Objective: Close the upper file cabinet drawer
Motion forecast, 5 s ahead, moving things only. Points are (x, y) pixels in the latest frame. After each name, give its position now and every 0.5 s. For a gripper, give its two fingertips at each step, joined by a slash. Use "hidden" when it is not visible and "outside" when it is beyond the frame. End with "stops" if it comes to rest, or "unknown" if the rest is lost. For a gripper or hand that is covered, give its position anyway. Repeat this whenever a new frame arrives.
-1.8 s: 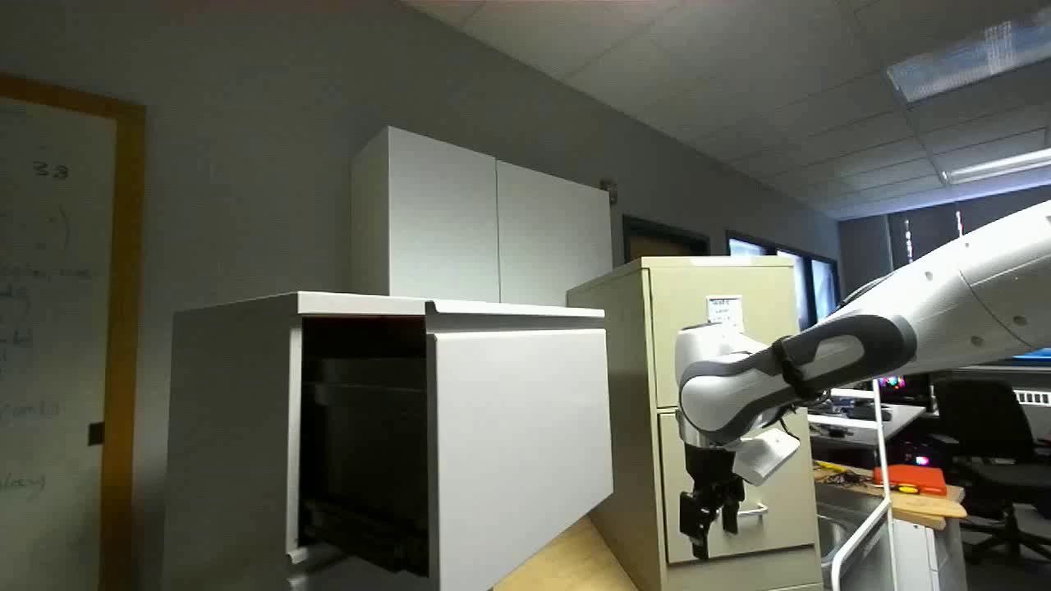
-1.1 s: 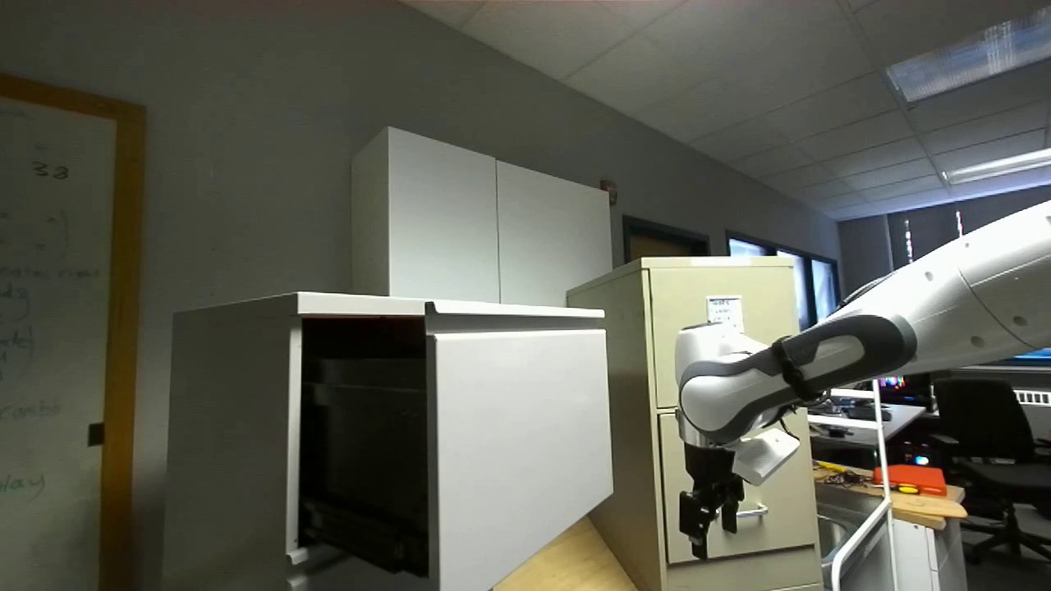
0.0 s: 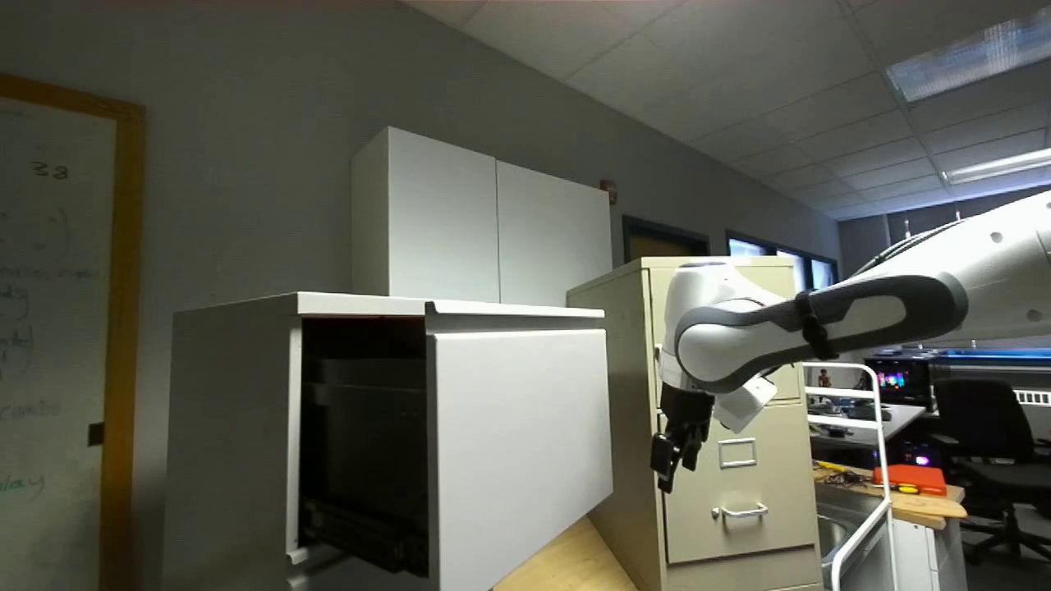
light gray file cabinet drawer: (460, 433) (460, 433) (460, 433) (448, 433) (435, 431) (411, 428) (390, 423) stops
gripper: (688, 467)/(666, 488) (648, 421)/(640, 428) (606, 403)/(606, 403) (587, 398)/(586, 398) (554, 395)/(554, 395) (493, 389)/(493, 389) (441, 393)/(441, 393) (432, 392)/(432, 392) stops

